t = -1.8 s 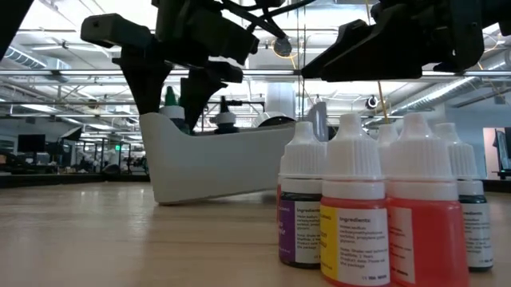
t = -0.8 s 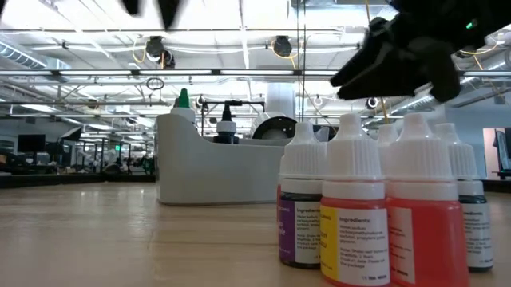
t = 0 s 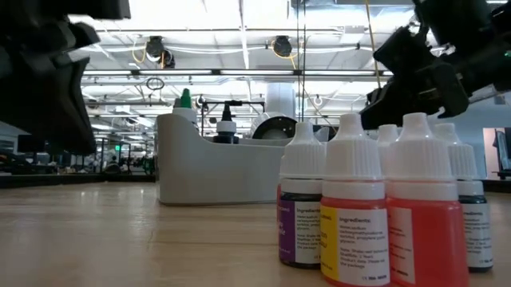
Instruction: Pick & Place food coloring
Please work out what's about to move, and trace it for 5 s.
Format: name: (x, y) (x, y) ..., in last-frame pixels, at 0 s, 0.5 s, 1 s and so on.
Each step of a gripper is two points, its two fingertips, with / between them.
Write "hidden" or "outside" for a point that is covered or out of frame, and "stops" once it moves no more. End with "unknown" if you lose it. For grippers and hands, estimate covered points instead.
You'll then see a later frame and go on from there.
green food coloring bottle: (183, 145) (183, 145) (188, 145) (194, 146) (199, 146) (205, 147) (200, 146) (194, 145) (192, 145) stops
robot's left gripper: (94, 156)/(94, 156) (115, 172)/(116, 172) (140, 181)/(140, 181) (156, 178)/(156, 178) (155, 182)/(155, 182) (153, 181)/(153, 182) (150, 179)/(150, 180) (150, 178)/(150, 179) (134, 179)/(134, 179) (106, 142)/(106, 143) (93, 70)/(93, 70)
robot's right gripper: (345, 134)/(345, 134) (330, 157)/(330, 157) (333, 161)/(333, 161) (329, 154)/(329, 154) (358, 180)/(358, 180) (327, 165)/(327, 165) (309, 186)/(309, 186) (315, 184)/(315, 184) (322, 189)/(322, 189) (333, 187)/(333, 187) (322, 80)/(322, 80)

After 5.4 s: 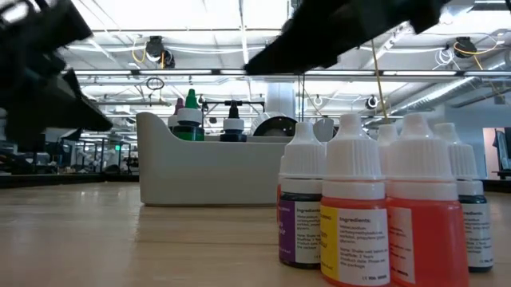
white plastic caddy: (236, 164) (236, 164) (236, 164) (236, 164) (230, 164) (222, 164) (216, 164) stops
robot's left gripper: (112, 127)/(113, 128) (104, 144)/(105, 146) (105, 143)/(105, 146) (99, 144)/(99, 147) (100, 143)/(100, 146) (98, 142)/(99, 145) (102, 75)/(101, 79) outside (250, 73)/(248, 73) (248, 112)/(238, 112) (239, 148)/(206, 150)
robot's right gripper: (245, 84)/(245, 84) (245, 137)/(244, 139) (231, 105)/(245, 120) (231, 158)/(250, 168) (222, 165)/(242, 175) (223, 158)/(241, 166) (250, 43)/(254, 50) (314, 49)/(314, 49) (377, 17)/(377, 17) stops

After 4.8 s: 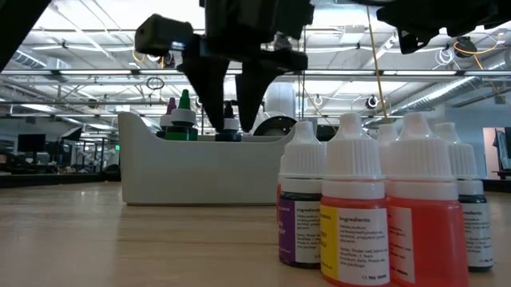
white plastic caddy: (216, 164) (216, 164) (216, 164) (215, 164) (228, 165) stops
blue food coloring bottle: hidden hidden hidden hidden (233, 156) (255, 105) (245, 52) (220, 19) (214, 27) (217, 35) (223, 36)
black-capped food coloring bottle: (228, 149) (228, 149) (228, 149) (228, 149) (246, 150) stops
purple-capped food coloring bottle: (168, 147) (168, 147) (168, 147) (168, 147) (179, 147) stops
robot's left gripper: (241, 135)/(214, 136) (230, 166)/(197, 169) (229, 186)/(197, 190) (225, 187)/(208, 189) (241, 162)/(222, 166) (257, 107)/(240, 113) (259, 51)/(240, 60) (239, 12)/(220, 26) (222, 34)/(205, 46) (229, 33)/(212, 45) (235, 37)/(219, 48)
robot's right gripper: (378, 21)/(378, 21) (378, 21)/(378, 21) (378, 20)/(378, 21) (378, 21)/(378, 21) (377, 18)/(377, 19) (377, 18)/(377, 18) (373, 11)/(373, 11) outside outside/(245, 3) outside/(230, 37) outside/(224, 29)

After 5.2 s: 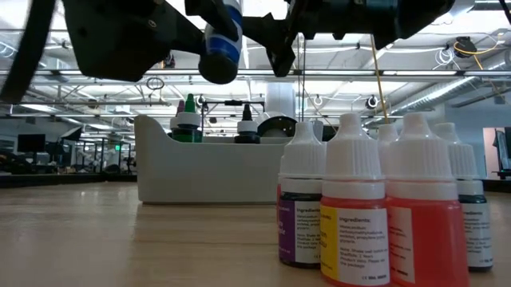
blue food coloring bottle: (224, 36) (226, 34) (230, 30) (233, 23) (235, 17) (234, 10) (235, 5) (234, 17) (233, 47) (229, 81) (219, 100)
robot's left gripper: (237, 38)/(220, 50) (238, 37)/(222, 48) (244, 36)/(227, 48) (247, 29)/(231, 42) (254, 5)/(222, 39) outside/(181, 1) outside outside outside outside (124, 23)/(125, 22)
robot's right gripper: outside/(224, 30) outside/(222, 26) (227, 2)/(224, 30) outside/(224, 15) outside/(224, 9) outside/(224, 5) outside outside (226, 32)/(228, 36) (219, 75)/(222, 78) (213, 90)/(217, 94)

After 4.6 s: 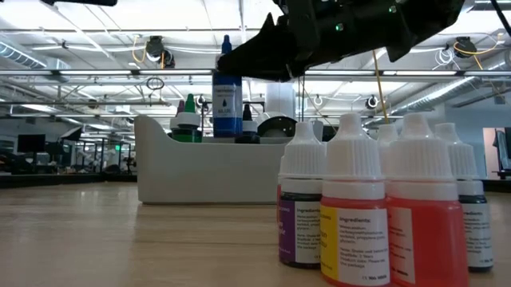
blue food coloring bottle: (228, 91) (216, 103) (212, 97) (206, 94) (196, 97) (177, 106) (175, 123) (175, 135) (176, 138) (177, 141) (177, 143)
robot's left gripper: (121, 1)/outside (124, 23)/(125, 22) (123, 39)/(124, 38) (133, 82)/(133, 81) (138, 94)/(138, 93) stops
robot's right gripper: (219, 75)/(222, 79) (209, 92)/(213, 95) (206, 80)/(210, 84) (205, 74)/(208, 78) (180, 89)/(186, 92) (169, 93)/(176, 95) (165, 114)/(173, 116) (166, 124)/(174, 125) (163, 124)/(173, 125) (158, 93)/(171, 98) (210, 50)/(216, 56)

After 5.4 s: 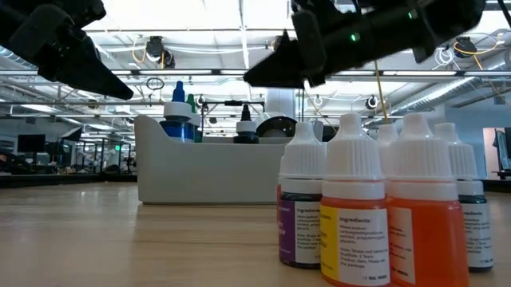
black-capped food coloring bottle: (246, 150) (246, 150) (246, 150) (246, 150) (247, 150) (248, 150) (244, 142) (230, 134) (223, 139) (225, 145) (228, 151)
robot's right gripper: (244, 87)/(252, 90) (242, 126)/(251, 126) (241, 127)/(249, 127) (242, 130)/(249, 129) (240, 126)/(247, 125) (232, 143)/(241, 142) (231, 137)/(235, 136) (209, 116)/(215, 117) (207, 131)/(214, 132) (207, 131)/(215, 132) (201, 108)/(213, 111)

